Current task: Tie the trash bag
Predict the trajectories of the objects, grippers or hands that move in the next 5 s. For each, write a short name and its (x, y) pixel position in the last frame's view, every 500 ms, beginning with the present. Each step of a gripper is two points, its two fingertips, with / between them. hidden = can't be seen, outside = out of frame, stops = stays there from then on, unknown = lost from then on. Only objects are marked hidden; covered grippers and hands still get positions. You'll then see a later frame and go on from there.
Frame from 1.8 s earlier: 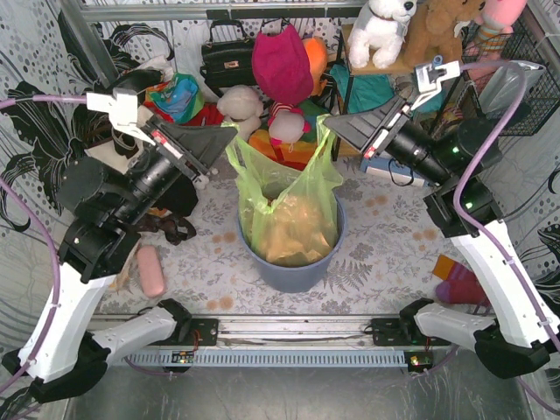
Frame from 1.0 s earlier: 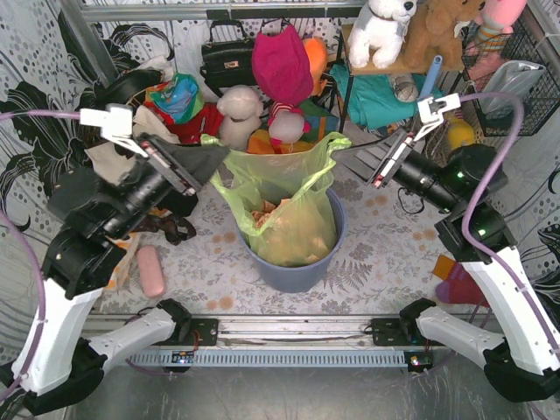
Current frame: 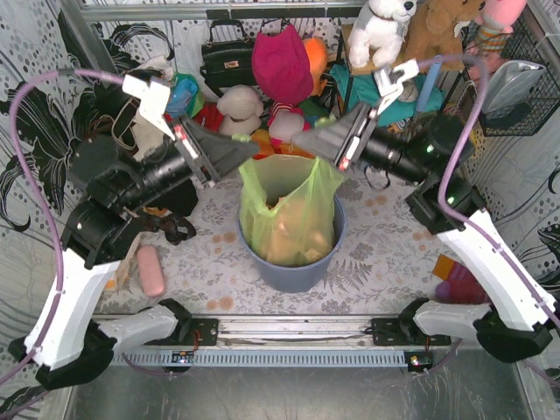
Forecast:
blue-grey trash bin: (291, 234) (309, 241) (295, 236) (291, 235) (291, 236) (291, 236) (291, 236) (292, 233) (287, 234) stops
robot's left gripper: (256, 145)/(257, 146) (221, 140)/(221, 140) (231, 105)/(231, 105) (236, 128)/(242, 131) (230, 134)/(239, 139) (241, 127)/(250, 130) (258, 139)/(267, 145) (262, 108)/(265, 110) (263, 120)/(267, 122) (241, 124)/(251, 133) (246, 128)/(261, 132)
robot's right gripper: (294, 136)/(294, 136) (311, 133)/(311, 133) (324, 105)/(324, 105) (310, 133)/(319, 130) (321, 128)/(332, 123) (330, 124)/(339, 122) (314, 136)/(322, 134) (306, 113)/(309, 111) (308, 124)/(313, 122) (326, 120)/(332, 114) (326, 136)/(336, 136)

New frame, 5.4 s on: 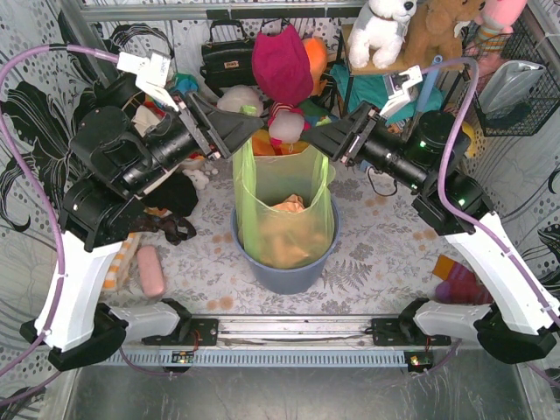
blue-grey trash bin: (285, 235) (285, 235) (285, 235) (286, 233) (288, 228) stops
robot's left gripper: (242, 116)/(258, 119) (245, 116)/(263, 116) (261, 127)/(275, 129) (265, 111)/(265, 111) (243, 117)/(245, 118) (210, 112)/(225, 121) (247, 143)/(251, 152) (302, 168)/(308, 182) (308, 164)/(322, 174) (304, 157)/(323, 170) (307, 142)/(330, 159)
robot's right gripper: (304, 131)/(311, 132) (305, 120)/(309, 121) (307, 121)/(310, 121) (311, 117)/(311, 117) (322, 124)/(322, 124) (335, 119)/(344, 117) (335, 122)/(346, 120) (330, 121)/(340, 120) (326, 115)/(334, 113) (327, 115)/(327, 115) (340, 116)/(340, 116)

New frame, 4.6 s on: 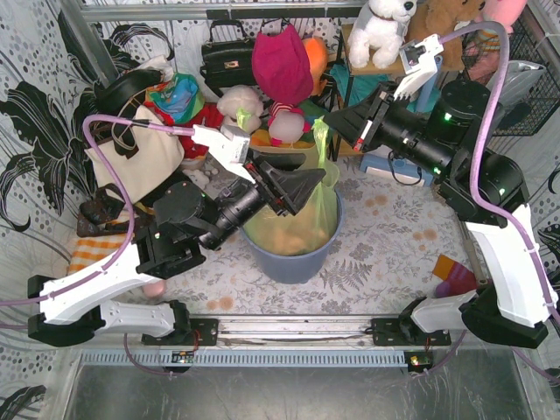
robot's left gripper: (304, 156)/(324, 170) (308, 139)/(332, 157) (313, 129)/(331, 143) (328, 123)/(333, 127) (332, 126)/(334, 128) (323, 118)/(338, 131) (325, 108)/(342, 125) (328, 109)/(342, 127) (331, 112)/(342, 125) (335, 117)/(339, 122) (337, 125)/(337, 125)
robot's right gripper: (327, 115)/(327, 115) (342, 116)/(342, 116) (336, 120)/(341, 119) (330, 116)/(340, 114) (330, 114)/(337, 113) (334, 111)/(334, 111) (332, 112)/(332, 112) (333, 113)/(333, 113) (333, 114)/(333, 114) (333, 115)/(333, 115) (332, 110)/(335, 108)

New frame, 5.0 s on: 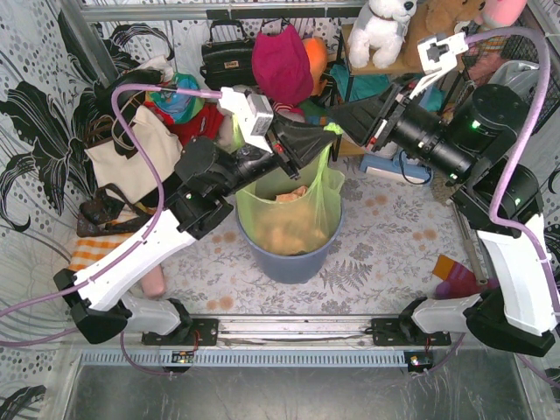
green plastic trash bag: (290, 194) (289, 200) (289, 203) (289, 203) (288, 201) (289, 205) (285, 212) stops
robot's left gripper: (337, 127)/(337, 127) (340, 157)/(340, 157) (339, 170)/(339, 170) (339, 172)/(339, 172) (336, 164)/(336, 164) (304, 155)/(304, 155) (289, 150)/(289, 150) (287, 150)/(287, 150) (286, 151)/(286, 151) (287, 154)/(287, 154) (291, 157)/(291, 157)
robot's right gripper: (331, 108)/(335, 107) (277, 102)/(287, 87) (251, 126)/(254, 109) (250, 119)/(250, 117) (237, 112)/(237, 112) (287, 112)/(287, 112) (291, 168)/(291, 168) (272, 199)/(272, 199) (268, 199)/(268, 199) (281, 192)/(281, 192) (268, 182)/(268, 182)

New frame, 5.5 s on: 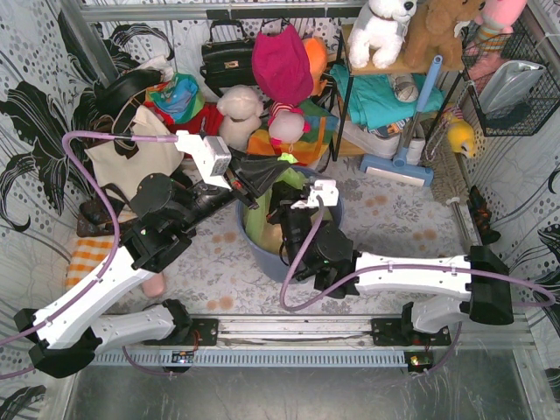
robot's left gripper: (291, 158)/(291, 158) (288, 156)/(292, 162) (234, 132)/(257, 149) (223, 119)/(244, 129) (259, 152)/(266, 163) (268, 162)/(270, 166) (272, 177)/(272, 177) (277, 191)/(277, 191) (275, 204)/(275, 204) (273, 210)/(275, 212) (242, 178)/(246, 182)
robot's right gripper: (277, 177)/(277, 177) (296, 166)/(296, 166) (293, 167)/(293, 167) (296, 166)/(296, 166) (296, 167)/(296, 167) (291, 168)/(291, 168) (285, 165)/(285, 165) (265, 163)/(265, 163) (261, 167)/(261, 167) stops

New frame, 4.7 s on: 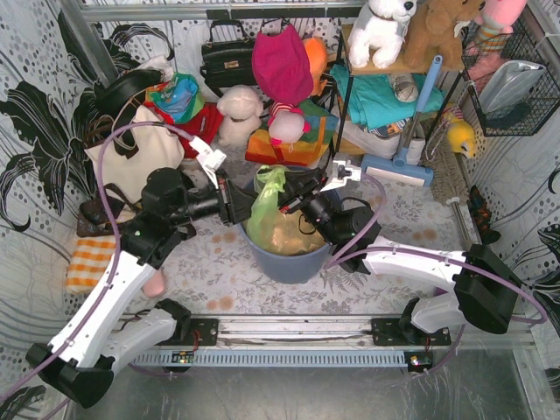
robot's left gripper: (267, 203)/(269, 206) (244, 173)/(250, 178) (256, 181)/(260, 183) (259, 177)/(261, 176) (260, 175)/(260, 175) (254, 161)/(254, 161) (260, 150)/(260, 150) (266, 151)/(266, 151) (266, 152)/(266, 152) (247, 136)/(256, 146) (270, 143)/(277, 149)
robot's right gripper: (261, 168)/(261, 168) (260, 169)/(260, 169) (258, 170)/(258, 170) (258, 171)/(258, 171) (260, 169)/(260, 169) (263, 174)/(266, 172) (284, 185)/(289, 178) (269, 166)/(281, 154) (271, 158)/(274, 155) stops

